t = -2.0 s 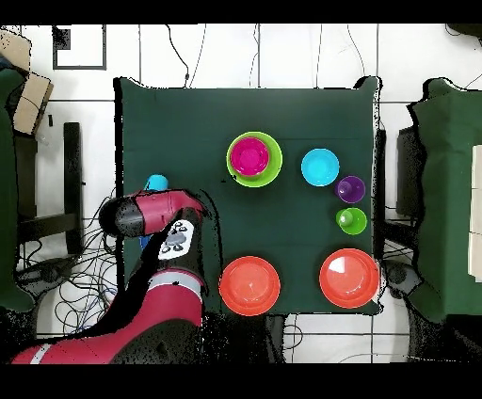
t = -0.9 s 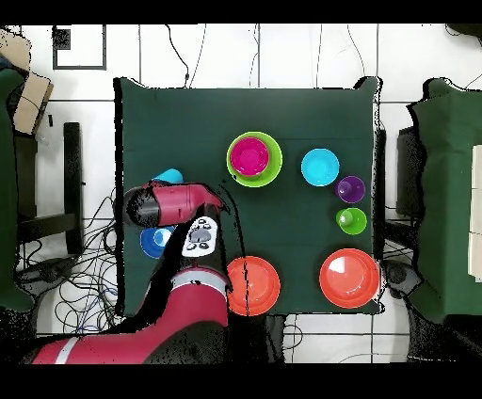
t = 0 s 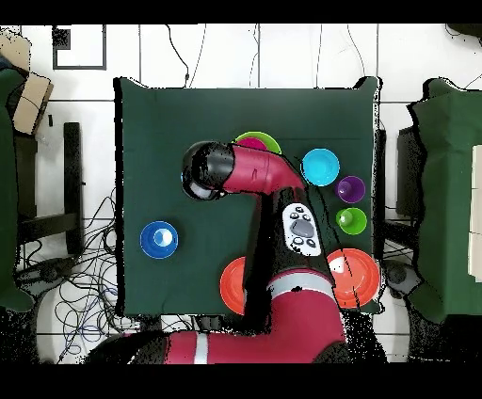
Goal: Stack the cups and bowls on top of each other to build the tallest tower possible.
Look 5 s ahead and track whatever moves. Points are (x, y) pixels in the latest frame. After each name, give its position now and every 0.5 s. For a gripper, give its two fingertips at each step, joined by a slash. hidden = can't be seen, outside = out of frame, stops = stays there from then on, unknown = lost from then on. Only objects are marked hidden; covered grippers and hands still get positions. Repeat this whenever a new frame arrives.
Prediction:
light blue cup: (198, 172) (198, 167) (196, 164) (223, 154) (245, 154) (239, 160) (234, 165) (232, 169) (233, 173) (236, 172) (240, 170)
gripper: (211, 184)/(211, 184) (212, 176)/(212, 176) (212, 172)/(212, 172) (237, 163)/(237, 163) (258, 164)/(258, 164) (252, 169)/(252, 169) (248, 173)/(248, 173) (244, 176)/(244, 176) (244, 181)/(244, 181) (246, 180)/(246, 180) (249, 178)/(249, 178)

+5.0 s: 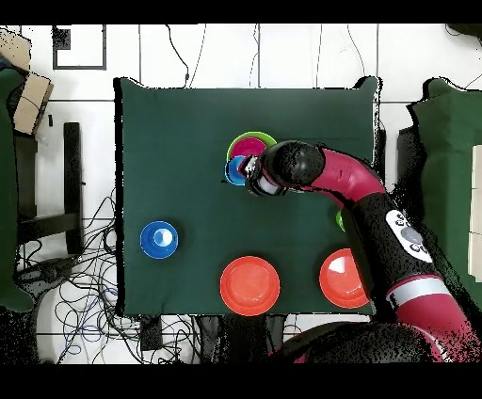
light blue cup: (240, 170) (238, 170) (241, 165) (252, 155) (258, 151) (257, 152) (255, 153) (252, 154) stops
gripper: (249, 178)/(249, 178) (248, 177)/(248, 177) (251, 173)/(251, 173) (262, 164)/(262, 164) (268, 159)/(268, 159) (267, 161)/(267, 161) (266, 161)/(266, 161) (263, 161)/(263, 161) (256, 157)/(268, 165) (256, 158)/(268, 166) (259, 156)/(272, 165)

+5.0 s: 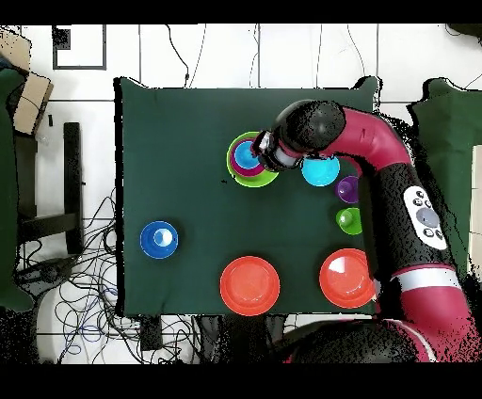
gripper: (259, 156)/(272, 165) (269, 152)/(284, 161) (306, 151)/(322, 158) (318, 168)/(334, 172) (300, 177)/(316, 179) (299, 185)/(314, 188) (296, 211)/(311, 215) (286, 222)/(301, 225) (271, 238)/(287, 239) (263, 259)/(278, 261) (269, 280)/(284, 280)

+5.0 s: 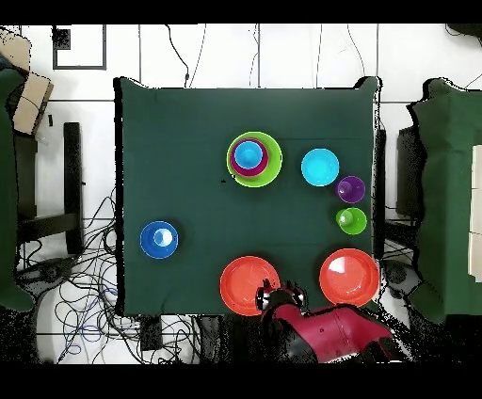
gripper: (270, 284)/(285, 284) (263, 302)/(278, 302) (254, 307)/(267, 306) (260, 305)/(273, 305) (275, 297)/(288, 299) (277, 293)/(291, 295) (267, 295)/(281, 296) (271, 289)/(284, 290) (275, 286)/(283, 287) (277, 286)/(278, 286) (277, 283)/(278, 283)

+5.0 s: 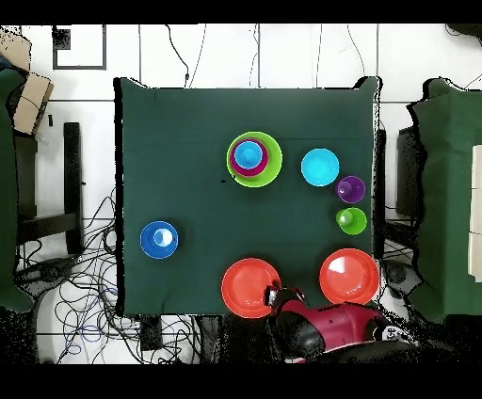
red bowl: (252, 288) (248, 274) (246, 256) (236, 219) (229, 202) (222, 200) (219, 195) (224, 182) (233, 164) (242, 160) (248, 159)
gripper: (277, 284)/(278, 284) (274, 270)/(275, 271) (269, 247)/(270, 248) (265, 219)/(265, 219) (256, 211)/(256, 211) (252, 214)/(252, 214) (250, 212)/(250, 212) (254, 192)/(254, 192) (265, 174)/(265, 174) (277, 173)/(277, 173) (281, 174)/(281, 174)

